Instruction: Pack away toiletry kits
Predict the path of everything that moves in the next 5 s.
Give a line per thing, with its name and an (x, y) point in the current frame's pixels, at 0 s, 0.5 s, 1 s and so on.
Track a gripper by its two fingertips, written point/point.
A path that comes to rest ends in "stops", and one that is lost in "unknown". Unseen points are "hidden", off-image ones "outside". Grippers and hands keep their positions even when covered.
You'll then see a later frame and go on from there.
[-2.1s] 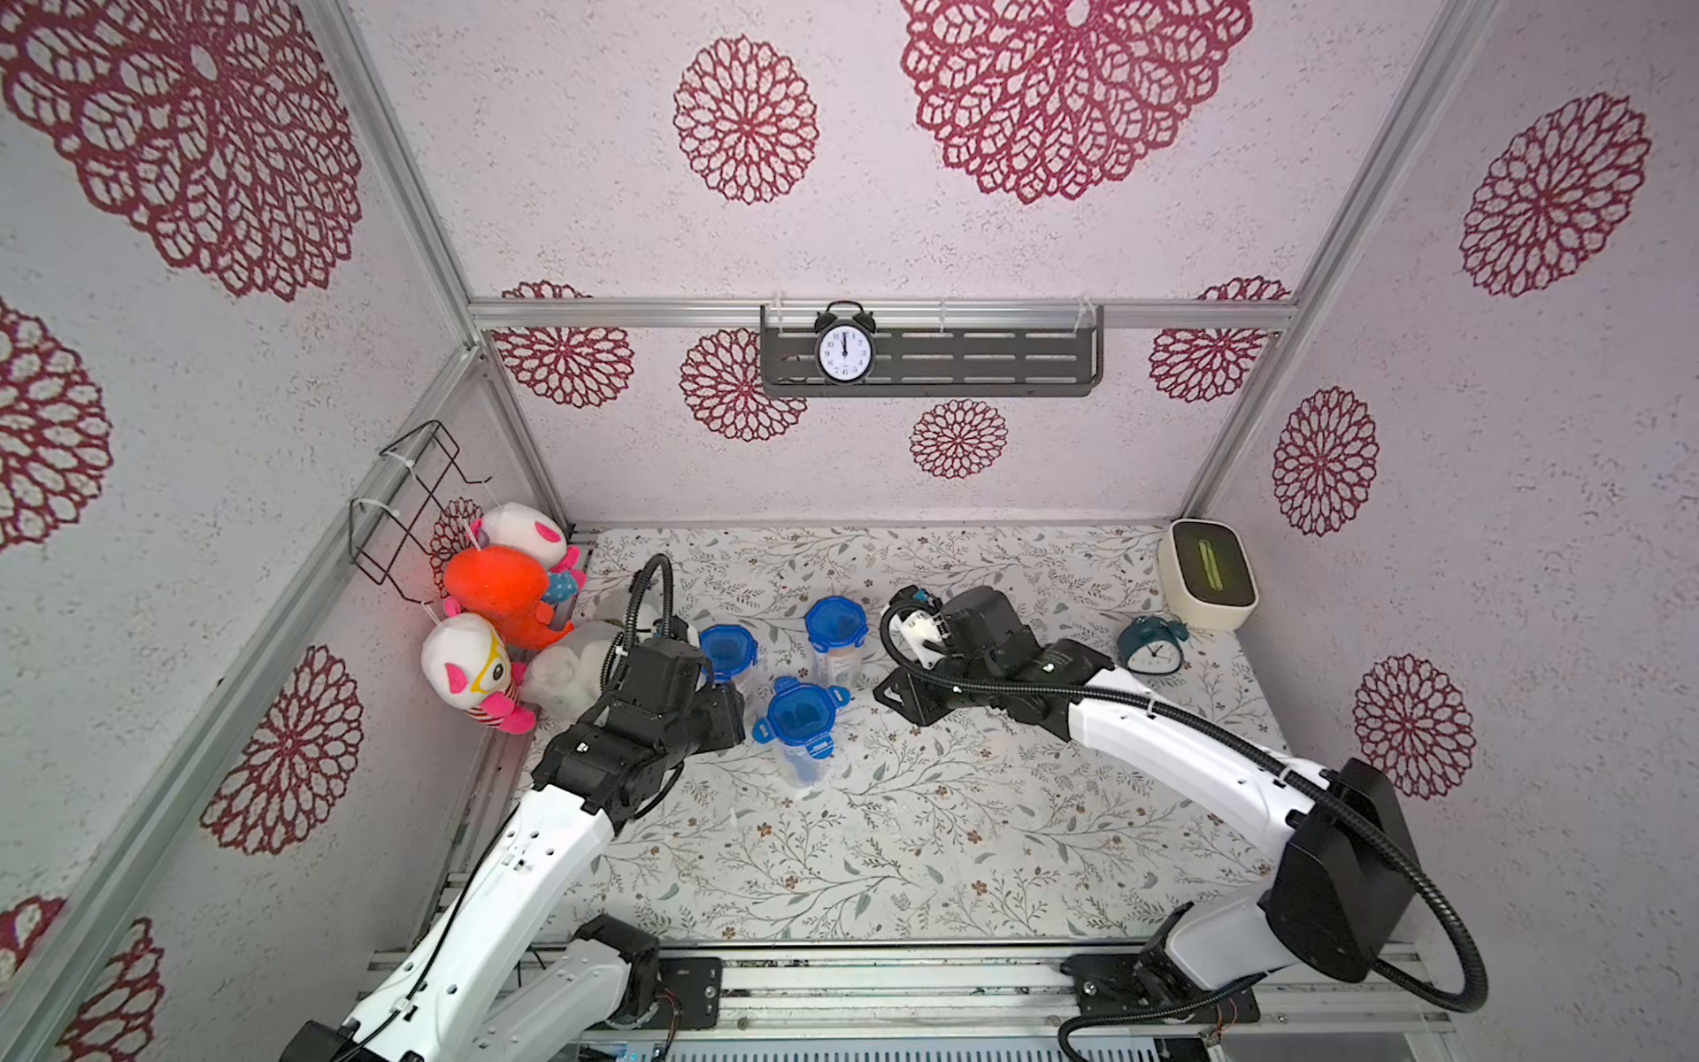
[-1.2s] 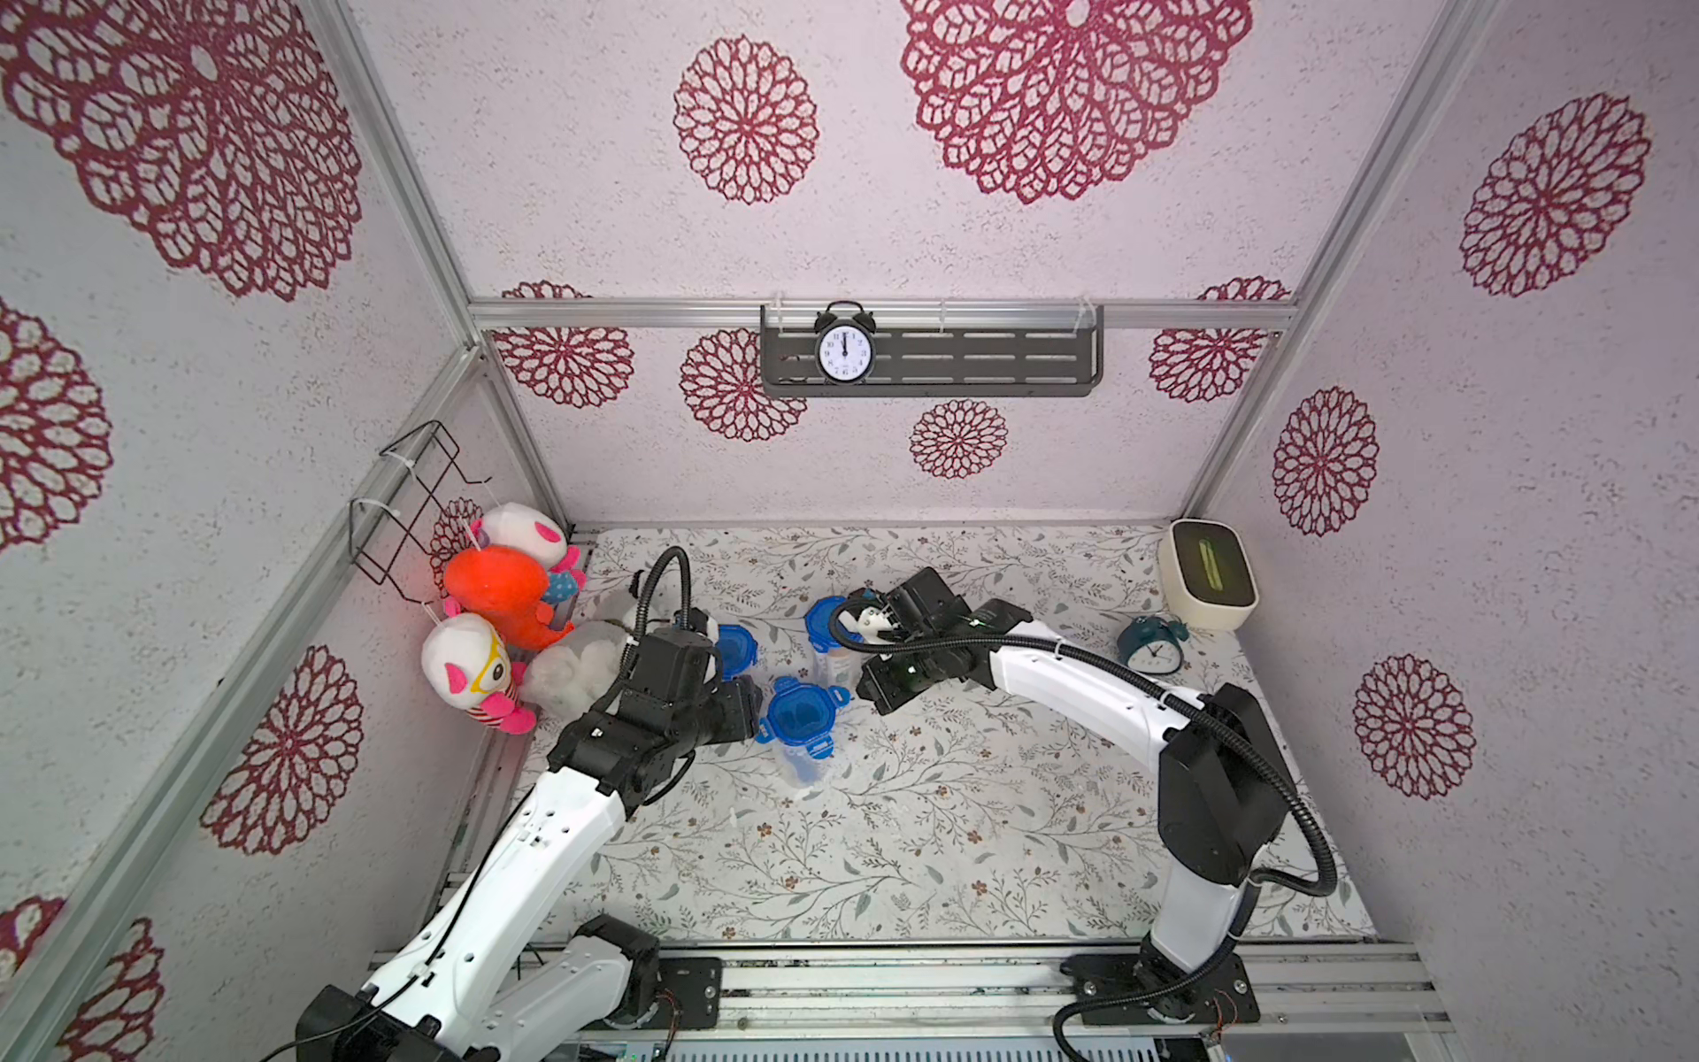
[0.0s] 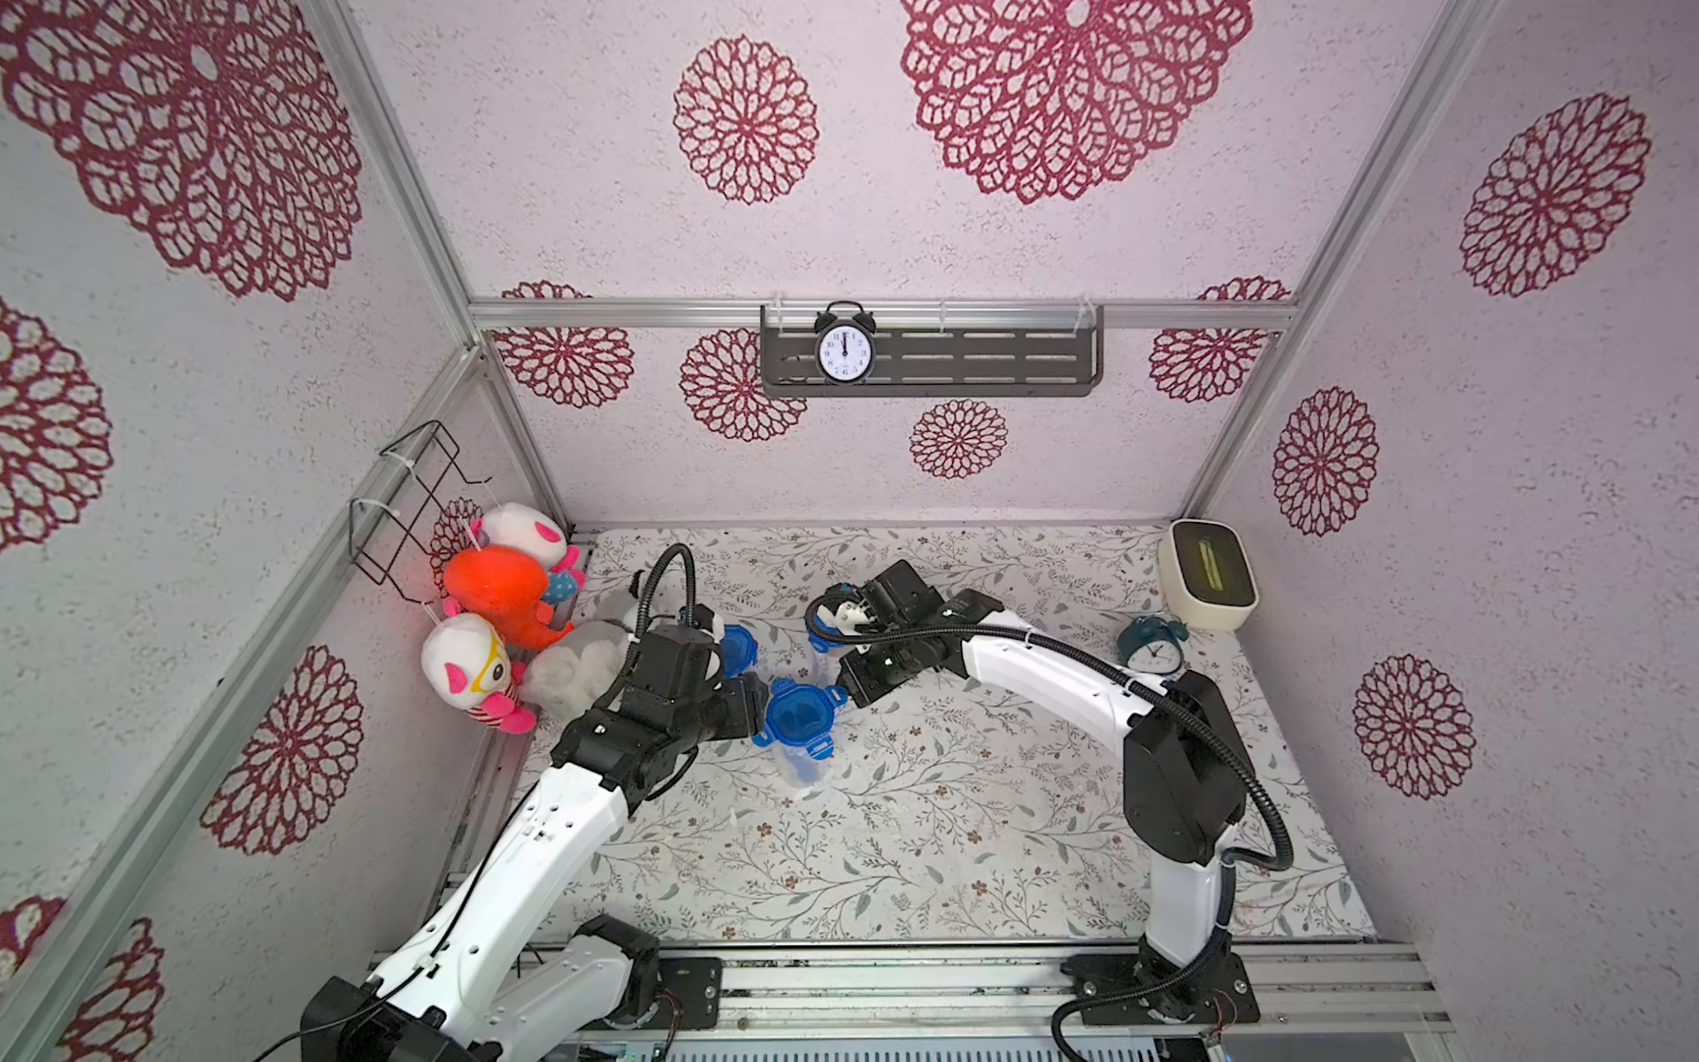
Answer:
robot's left gripper: (722, 696)/(765, 691) (725, 695)/(768, 691) (727, 695)/(770, 691) (706, 697)/(764, 690) (658, 714)/(722, 690) (668, 719)/(730, 692) (651, 739)/(715, 709) (634, 729)/(700, 702) (653, 723)/(713, 697) stops
robot's right gripper: (838, 689)/(840, 688) (833, 684)/(835, 683) (832, 686)/(834, 684) (866, 668)/(913, 649) (788, 690)/(852, 663) (759, 712)/(827, 683) (760, 716)/(828, 687) stops

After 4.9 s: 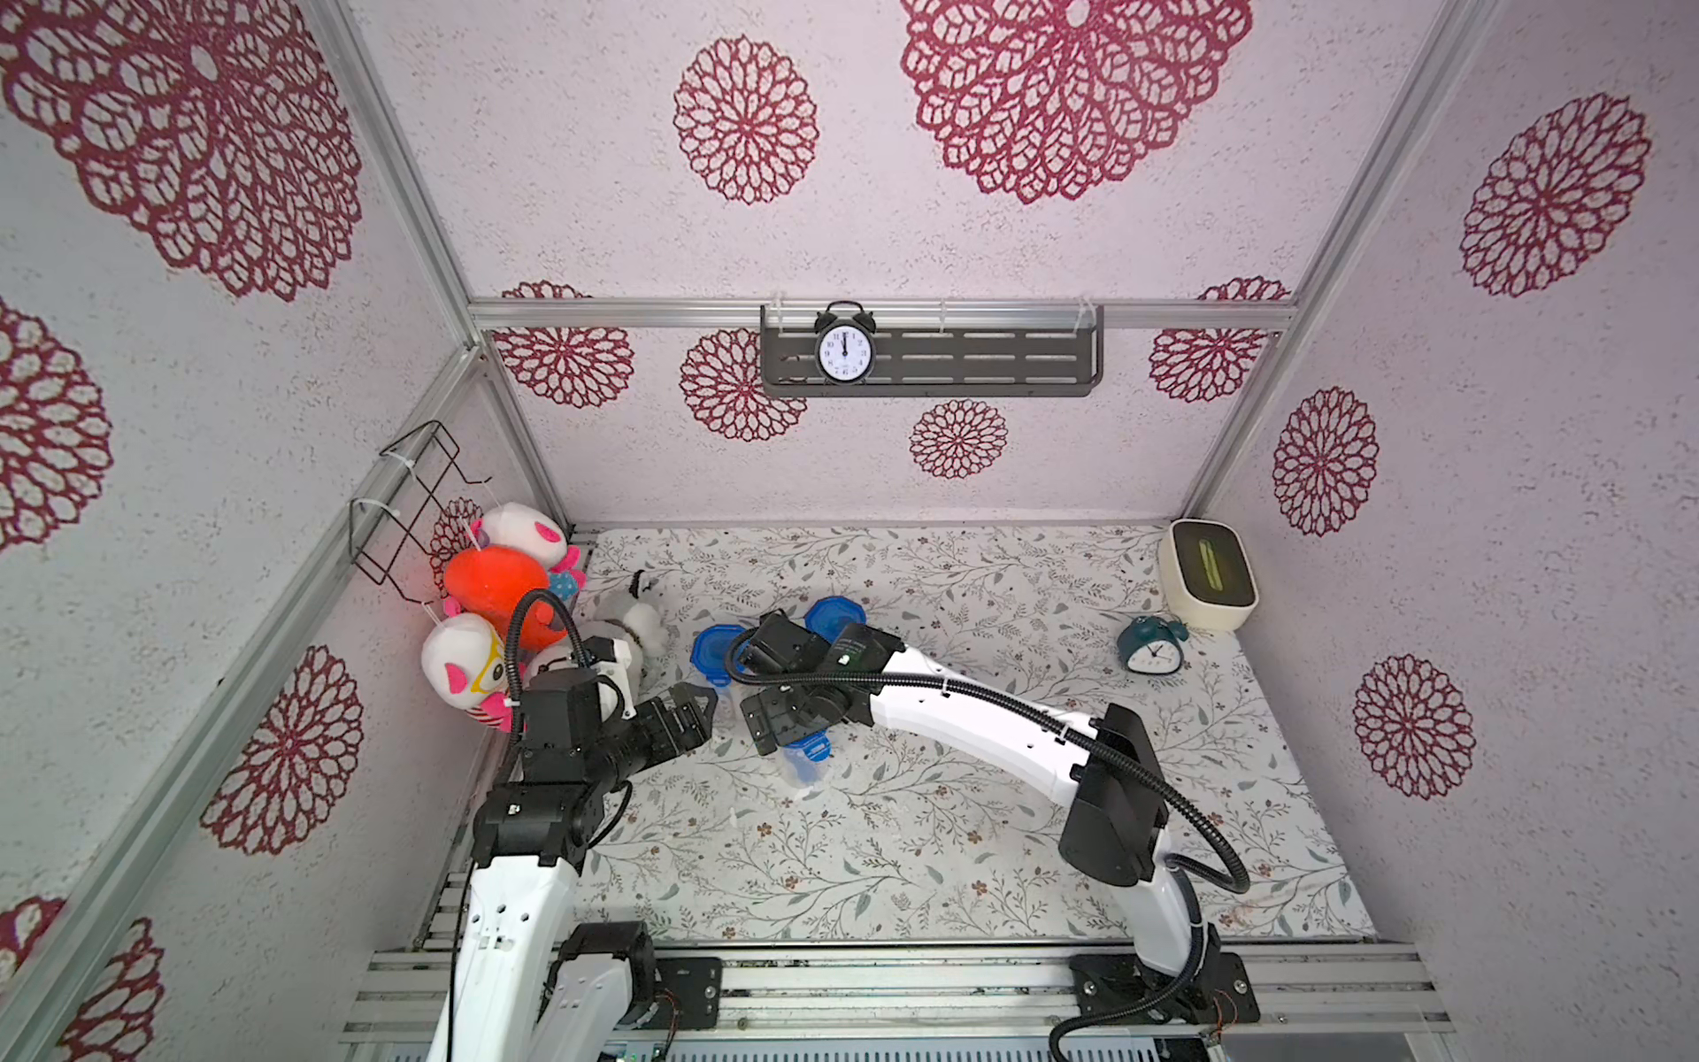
robot's left gripper: (655, 721)/(714, 695) (654, 721)/(714, 695) (654, 721)/(714, 695) (649, 721)/(710, 694) (669, 699)/(735, 690) (745, 671)/(796, 727) (764, 674)/(808, 730) (775, 695)/(816, 750) stops
robot's right gripper: (762, 726)/(829, 698) (762, 726)/(825, 701) (764, 725)/(824, 701) (759, 720)/(825, 693) (842, 684)/(906, 666) (942, 679)/(982, 689) (960, 672)/(989, 685) (963, 671)/(991, 684) (968, 666)/(994, 679) stops

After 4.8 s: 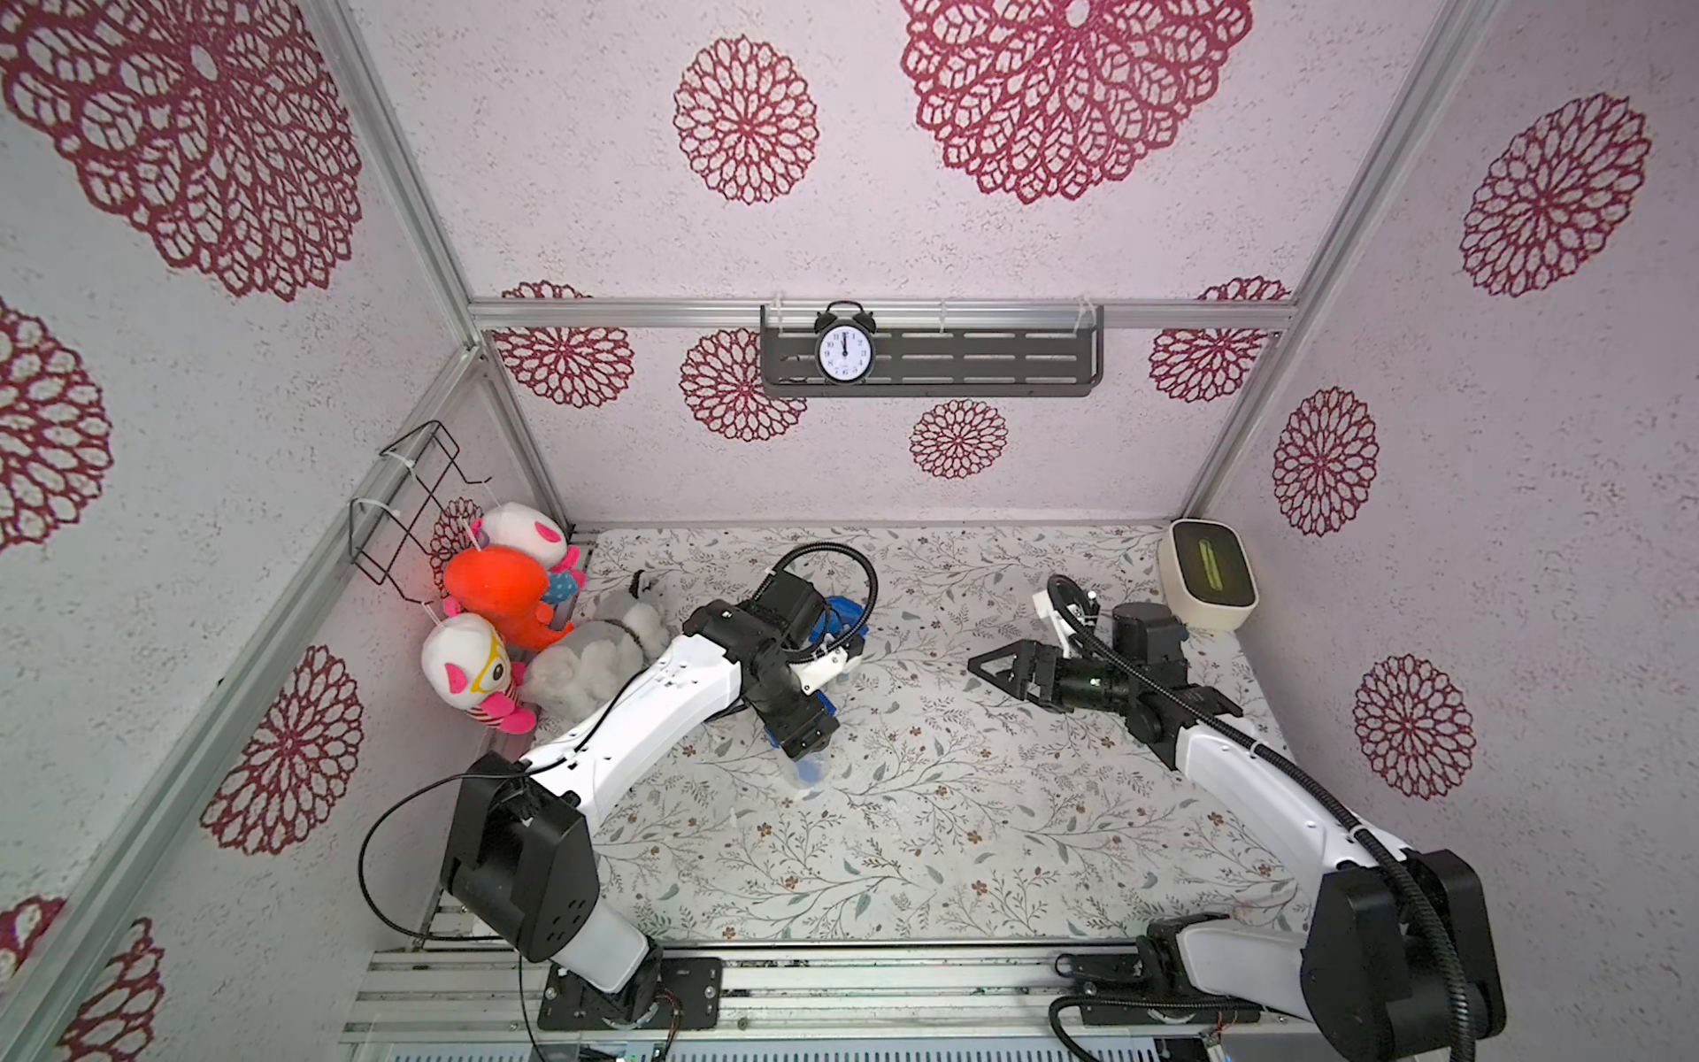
clear container with blue lid: (802, 733) (804, 734) (807, 735) (807, 729) (815, 727) (841, 735) (859, 733) (869, 727) stops
robot's left gripper: (786, 699)/(823, 747) (787, 695)/(828, 748) (794, 704)/(832, 750) (792, 700)/(833, 750) (796, 686)/(838, 739) (835, 700)/(866, 762) (853, 692)/(884, 753) (861, 693)/(891, 752) (868, 689)/(900, 746) (880, 678)/(912, 735) (875, 665)/(909, 724)
robot's right gripper: (970, 664)/(997, 677) (974, 659)/(1002, 671) (976, 664)/(1005, 675) (979, 665)/(1008, 674) (981, 674)/(1013, 684) (947, 699)/(969, 706) (917, 717)/(930, 728) (915, 712)/(918, 718) (902, 715)/(902, 716) (895, 714)/(896, 715) (889, 703)/(889, 704)

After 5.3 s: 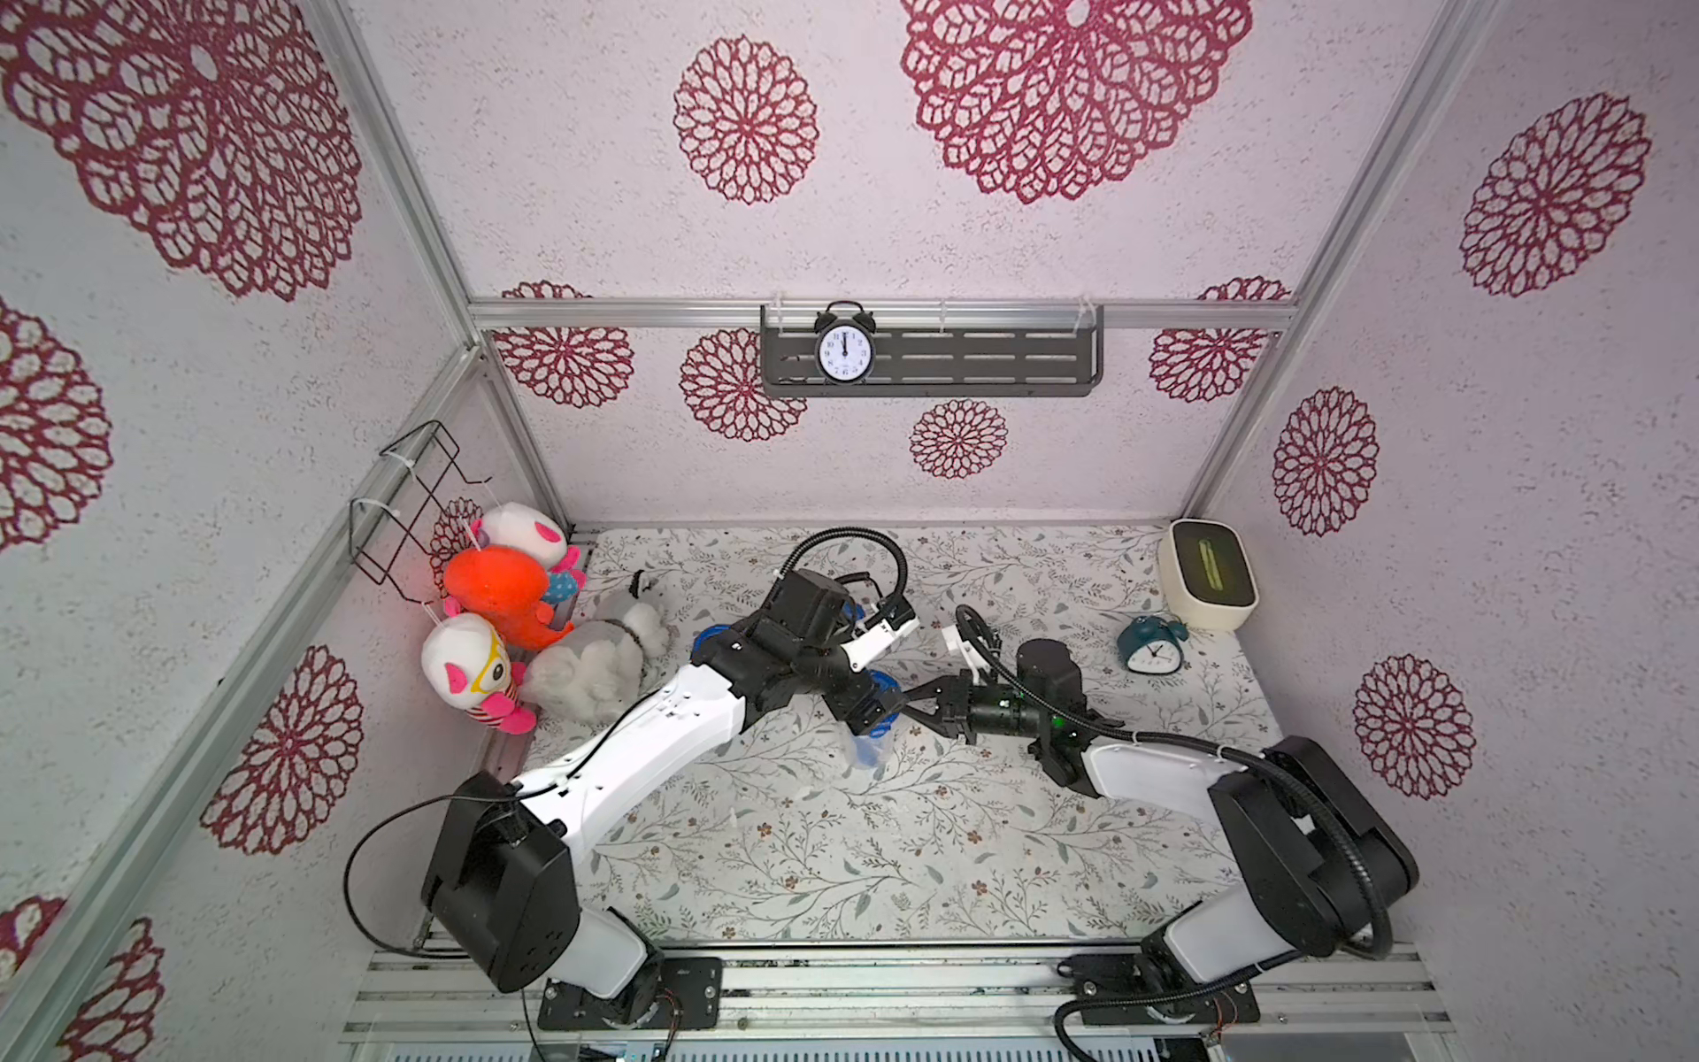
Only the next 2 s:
robot's left gripper: (865, 643)/(904, 701) (690, 597)/(767, 608) (532, 691)/(602, 655) (548, 690)/(614, 658) (561, 672)/(628, 645)
robot's right gripper: (892, 701)/(893, 703) (978, 620)/(1020, 626) (1101, 640)/(1165, 657) (1123, 657)/(1188, 676) (1092, 674)/(1157, 683)

